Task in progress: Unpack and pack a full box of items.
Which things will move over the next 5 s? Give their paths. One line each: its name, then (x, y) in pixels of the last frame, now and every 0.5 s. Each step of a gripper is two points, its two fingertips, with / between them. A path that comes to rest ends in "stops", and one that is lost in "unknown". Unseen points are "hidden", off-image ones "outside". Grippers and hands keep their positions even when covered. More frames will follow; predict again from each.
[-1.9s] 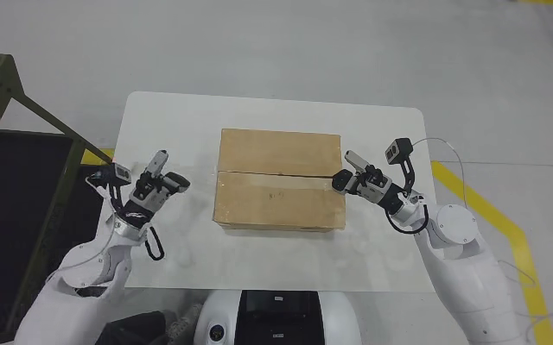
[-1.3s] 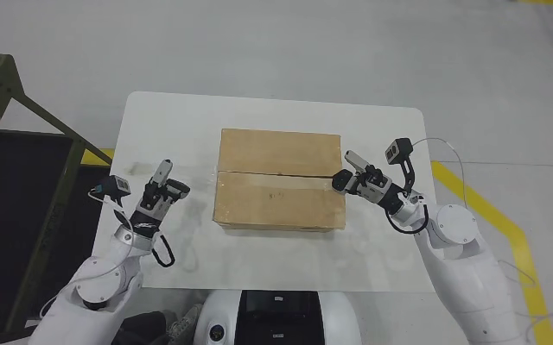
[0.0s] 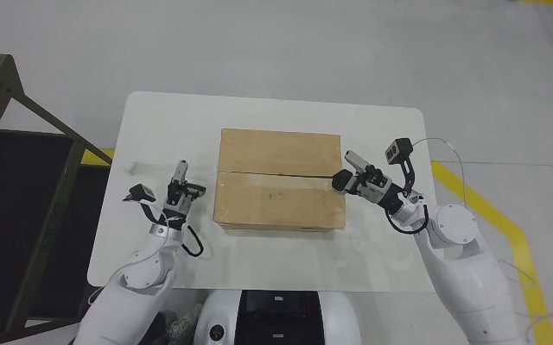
clear tape strip: (173, 173) (173, 171) (170, 162) (178, 146) (192, 159) (206, 162) (221, 159) (225, 156) stops
robot's left gripper: (198, 180)/(183, 162) (197, 166)/(188, 155) (196, 158)/(183, 148) (211, 152)/(193, 142) (224, 152)/(203, 143) (244, 159)/(224, 149) (252, 164)/(242, 156) (244, 157)/(232, 157) (222, 145)/(207, 139) (232, 165)/(222, 158) (240, 173)/(235, 163)

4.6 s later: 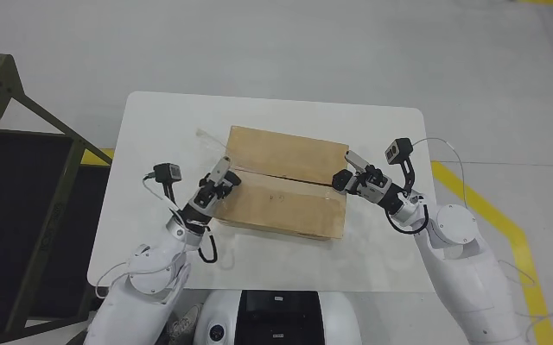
robot's left gripper: (235, 168)/(226, 161) (241, 174)/(236, 164) (216, 155)/(198, 147) (175, 150)/(160, 135) (166, 151)/(151, 134) (158, 148)/(143, 130) (112, 146)/(94, 125) (106, 148)/(88, 127) stops
robot's right gripper: (348, 152)/(334, 177) (348, 152)/(334, 177) (348, 152)/(334, 177) (348, 152)/(334, 177) (348, 152)/(334, 177) (341, 147)/(328, 170) (310, 143)/(310, 157) (284, 149)/(304, 148) (276, 153)/(299, 147) (233, 158)/(260, 133) (224, 156)/(251, 126)

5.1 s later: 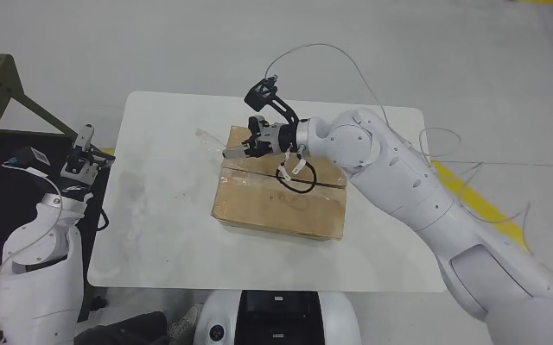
clear tape strip: (226, 154) (226, 154) (226, 154) (226, 154) (226, 154) (219, 145) (220, 129) (220, 113) (214, 96) (224, 104) (223, 101)
robot's right gripper: (224, 156)/(251, 126) (208, 167)/(233, 125) (191, 167)/(215, 123) (190, 161)/(212, 122) (196, 146)/(203, 133) (189, 124)/(189, 123) (190, 88)/(190, 87) (198, 70)/(198, 69) (188, 48)/(189, 47) (199, 66)/(200, 65) (212, 62)/(213, 61)

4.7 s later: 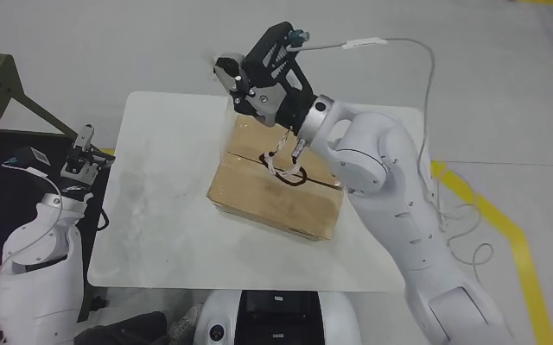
clear tape strip: (227, 108) (220, 97) (213, 86) (224, 92) (238, 108) (250, 111) (250, 99) (251, 114) (256, 136) (258, 147) (259, 147)
robot's right gripper: (214, 69)/(214, 69) (199, 46)/(200, 45) (174, 30)/(175, 30) (198, 47)/(199, 47) (224, 82)/(225, 82) (261, 85)/(262, 84) (247, 66)/(248, 65) (255, 95)/(256, 94) (268, 126)/(268, 125) (275, 142)/(275, 141) (281, 144)/(282, 143)

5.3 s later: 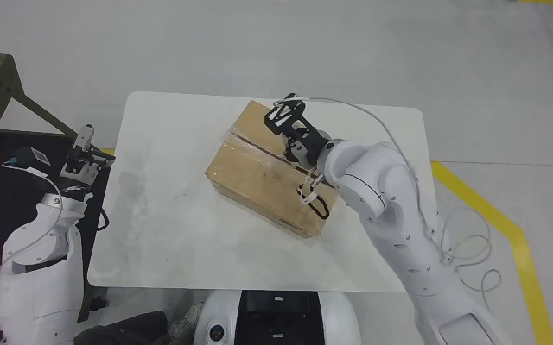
clear tape strip: (260, 147) (263, 142) (268, 129) (269, 122) (265, 144) (262, 151) stops
robot's right gripper: (282, 136)/(283, 136) (287, 123)/(288, 122) (299, 101)/(299, 100) (304, 94)/(305, 93) (300, 126)/(300, 126) (298, 140)/(298, 140) (293, 144)/(294, 144) (281, 156)/(316, 122) (275, 160)/(323, 115) (266, 148)/(318, 111) (234, 150)/(273, 126)

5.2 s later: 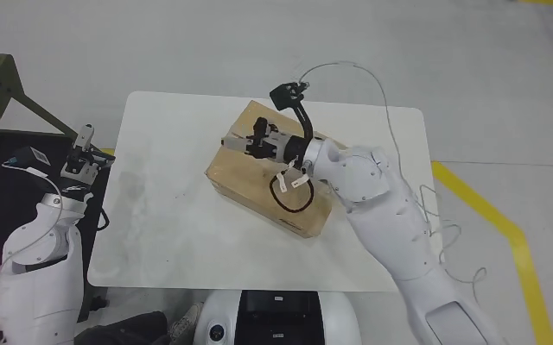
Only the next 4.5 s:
robot's right gripper: (222, 144)/(257, 127) (208, 133)/(241, 130) (207, 126)/(237, 129) (200, 119)/(229, 135) (209, 116)/(235, 141) (209, 101)/(233, 127) (235, 121)/(257, 146) (238, 127)/(260, 153) (240, 126)/(261, 153) (228, 119)/(249, 145)

